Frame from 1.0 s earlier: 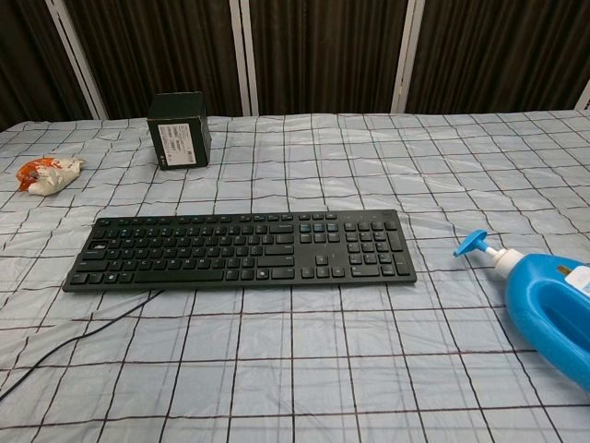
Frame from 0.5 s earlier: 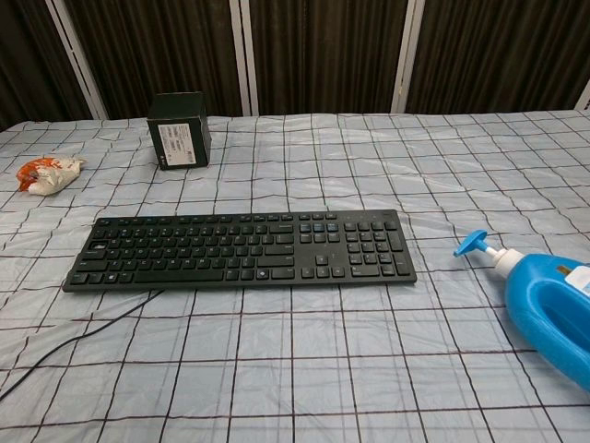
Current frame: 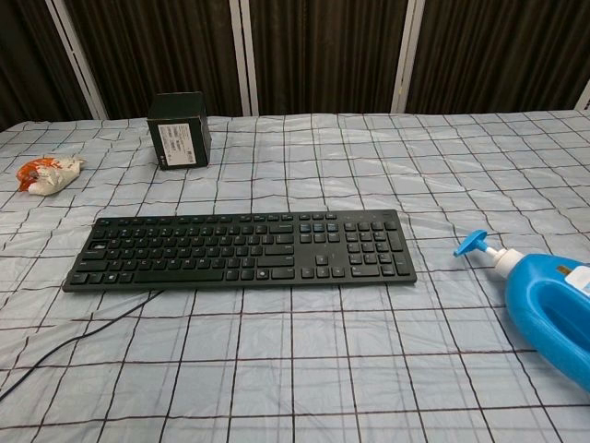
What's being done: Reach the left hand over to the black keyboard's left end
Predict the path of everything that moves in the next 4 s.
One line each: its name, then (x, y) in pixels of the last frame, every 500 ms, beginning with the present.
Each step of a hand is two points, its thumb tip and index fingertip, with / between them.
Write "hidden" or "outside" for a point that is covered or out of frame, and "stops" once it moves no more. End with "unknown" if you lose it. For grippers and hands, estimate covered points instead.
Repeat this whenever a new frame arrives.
five-fingered robot hand: outside outside outside (0, 244)/(32, 205) (3, 279)/(78, 238) (17, 284)/(88, 246) (26, 289)/(96, 252) (32, 291)/(102, 253) (33, 286)/(103, 247)

